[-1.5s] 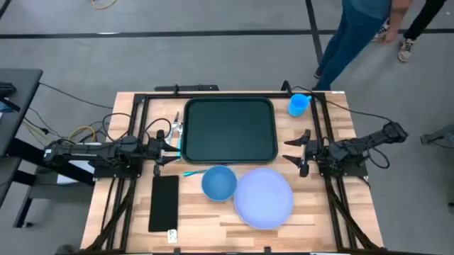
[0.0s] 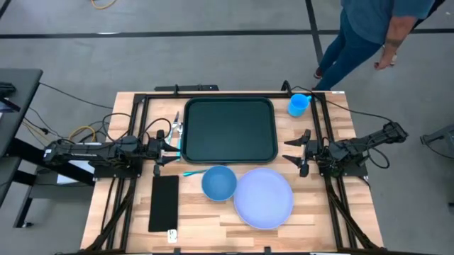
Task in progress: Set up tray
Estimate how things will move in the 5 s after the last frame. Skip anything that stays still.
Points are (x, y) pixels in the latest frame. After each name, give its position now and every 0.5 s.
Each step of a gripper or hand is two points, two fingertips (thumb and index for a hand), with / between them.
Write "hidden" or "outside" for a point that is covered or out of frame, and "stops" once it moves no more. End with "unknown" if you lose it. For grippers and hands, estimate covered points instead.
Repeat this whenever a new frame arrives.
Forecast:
robot's right gripper: (282, 155)/(284, 143) (282, 154)/(284, 142) (283, 144)/(286, 134) (311, 105)/(317, 101) (309, 86)/(321, 80) (328, 55)/(345, 53) (328, 51)/(344, 46) (286, 63)/(298, 55) (291, 58)/(303, 55) (308, 73)/(320, 72) (297, 68)/(309, 69)

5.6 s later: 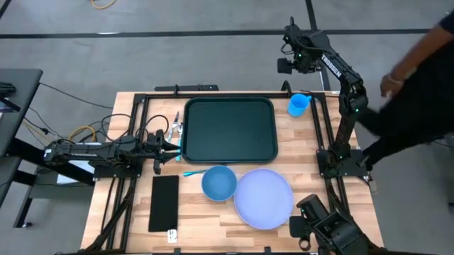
hand on the left: outside outside outside outside outside outside (319, 237)/(310, 217) (316, 238)/(309, 217) (313, 239)/(309, 220) (313, 244)/(315, 225) (308, 247)/(319, 221)
hand on the right: outside outside outside outside (337, 248)/(346, 244) (334, 246)/(344, 242) (331, 244)/(341, 240) (328, 245)/(338, 240) (326, 248)/(336, 242) outside (326, 251)/(334, 246)
robot's right gripper: (291, 74)/(303, 74) (293, 76)/(304, 75) (299, 72)/(311, 73) (299, 77)/(310, 80) (298, 77)/(309, 82) (304, 80)/(314, 86) (305, 78)/(313, 85) (305, 77)/(313, 84) (301, 82)/(310, 88) (303, 92)/(311, 99) (306, 88)/(312, 96)

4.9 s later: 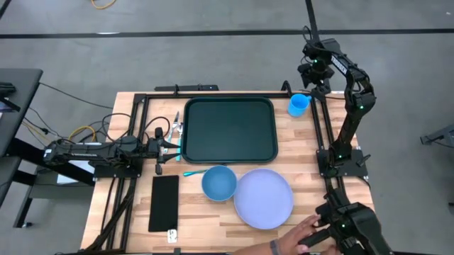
blue cup: (299, 105) (299, 105) (299, 105) (299, 105) (299, 105) (299, 105) (297, 102) (297, 102) (296, 102) (294, 99) (284, 98)
hand on the left: (309, 249)/(319, 222) (304, 242)/(319, 220) (305, 240)/(319, 221) (305, 239)/(318, 221) (305, 238)/(318, 222) (305, 238)/(318, 221) (304, 238)/(319, 224) (304, 238)/(319, 224) (305, 240)/(319, 225) (305, 244)/(318, 227) (296, 246)/(305, 232)
hand on the right: (326, 252)/(333, 246) (327, 244)/(335, 247) (326, 243)/(333, 248) (326, 242)/(332, 249) (325, 241)/(331, 249) (324, 239)/(330, 249) (320, 241)/(327, 244) (320, 241)/(327, 244) (320, 242)/(327, 245) (320, 242)/(327, 244) outside
robot's right gripper: (306, 89)/(312, 96) (307, 89)/(312, 97) (309, 92)/(313, 100) (307, 92)/(311, 100) (307, 95)/(311, 103) (306, 95)/(311, 102) (308, 98)/(309, 99) (308, 97)/(309, 99) (307, 98)/(308, 99) (305, 94)/(306, 95) (297, 88)/(298, 89)

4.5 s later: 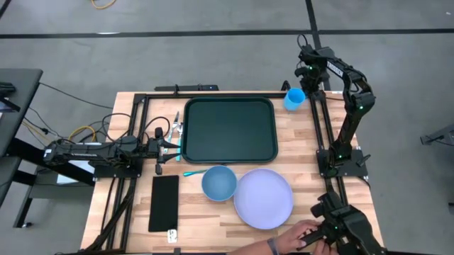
blue cup: (294, 99) (284, 98) (274, 97) (267, 99) (265, 101) (265, 102) (265, 102) (265, 106) stops
hand on the left: (305, 244)/(318, 227) (296, 246)/(305, 232) (288, 248)/(291, 237) (279, 251)/(279, 243) outside outside outside outside outside outside outside
robot's right gripper: (305, 94)/(306, 95) (297, 88)/(298, 89) (284, 88)/(285, 89) (275, 90)/(277, 91) (270, 89)/(273, 90) (266, 89)/(268, 89) (263, 88)/(265, 88) (264, 94)/(266, 94) (263, 99)/(265, 99) (261, 95)/(264, 95) (260, 95)/(266, 94)

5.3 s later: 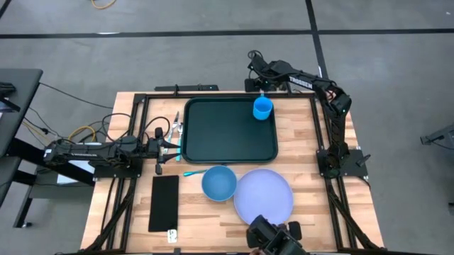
lavender plate: (263, 198) (263, 198) (263, 198) (263, 198) (263, 198) (263, 198) (263, 198) (263, 198) (263, 198) (264, 197) (273, 207)
robot's right gripper: (259, 89)/(265, 89) (253, 84)/(259, 80) (237, 87)/(240, 82) (247, 106)/(250, 101) (251, 135)/(253, 130) (273, 157)/(274, 154) (286, 164)/(288, 162) (288, 176)/(292, 172) (284, 185)/(290, 177) (287, 186)/(290, 180) (291, 187)/(292, 186)

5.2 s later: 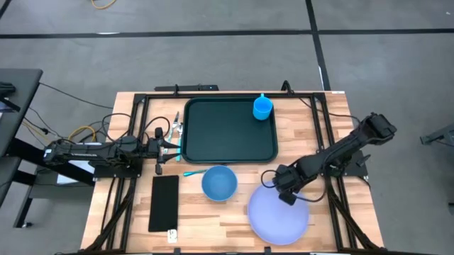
lavender plate: (278, 213) (272, 190) (257, 159) (249, 145) (247, 141) (245, 138) stops
robot's right gripper: (292, 187)/(292, 186) (293, 170)/(293, 170) (280, 148)/(280, 148) (272, 135)/(272, 135) (268, 134)/(268, 134) (269, 134)/(269, 134) (269, 133)/(269, 133) (268, 133)/(270, 133) (267, 131)/(269, 131) (250, 147)/(251, 146) (235, 165)/(237, 163)

